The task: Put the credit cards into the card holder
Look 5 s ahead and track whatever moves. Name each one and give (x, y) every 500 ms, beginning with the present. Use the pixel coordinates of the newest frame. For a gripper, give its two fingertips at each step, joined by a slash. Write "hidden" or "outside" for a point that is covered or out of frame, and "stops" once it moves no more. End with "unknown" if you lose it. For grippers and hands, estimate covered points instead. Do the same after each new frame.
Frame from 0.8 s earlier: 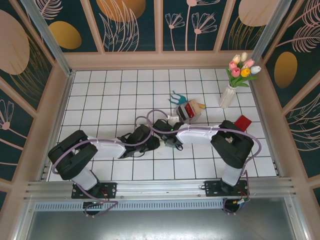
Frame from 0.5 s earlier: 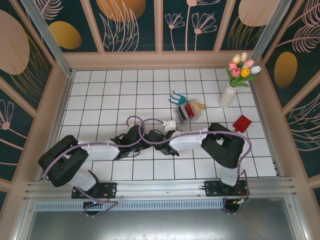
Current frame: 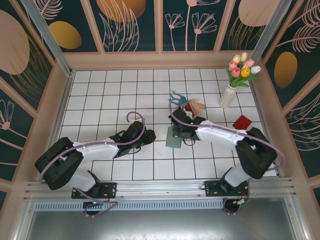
robot's left gripper: (150, 135)/(154, 133) (158, 133)/(164, 132) (167, 136)/(173, 135) stops
robot's right gripper: (187, 127)/(190, 127) (195, 133)/(197, 134) (189, 132)/(190, 132) (186, 135)/(187, 135) (186, 134)/(187, 134) (189, 131)/(190, 132) (188, 134)/(189, 134) stops

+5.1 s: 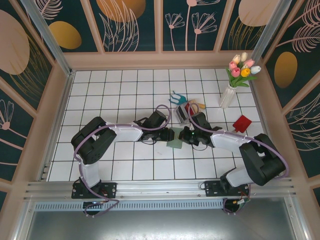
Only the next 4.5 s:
robot's left gripper: (169, 137)/(174, 137) (170, 136)/(174, 137) (170, 136)/(173, 136) (158, 142)/(161, 141) (143, 138)/(146, 137) (139, 138)/(142, 137) (116, 124)/(132, 118) (80, 122)/(97, 115) (85, 113)/(104, 110) (81, 111)/(98, 106)
robot's right gripper: (188, 135)/(188, 135) (187, 135)/(188, 135) (187, 134)/(187, 134) (186, 134)/(187, 134) (186, 132)/(186, 132) (184, 130)/(184, 129) (205, 111)/(217, 113) (233, 120)/(246, 126) (226, 112)/(242, 117) (227, 109)/(245, 115)

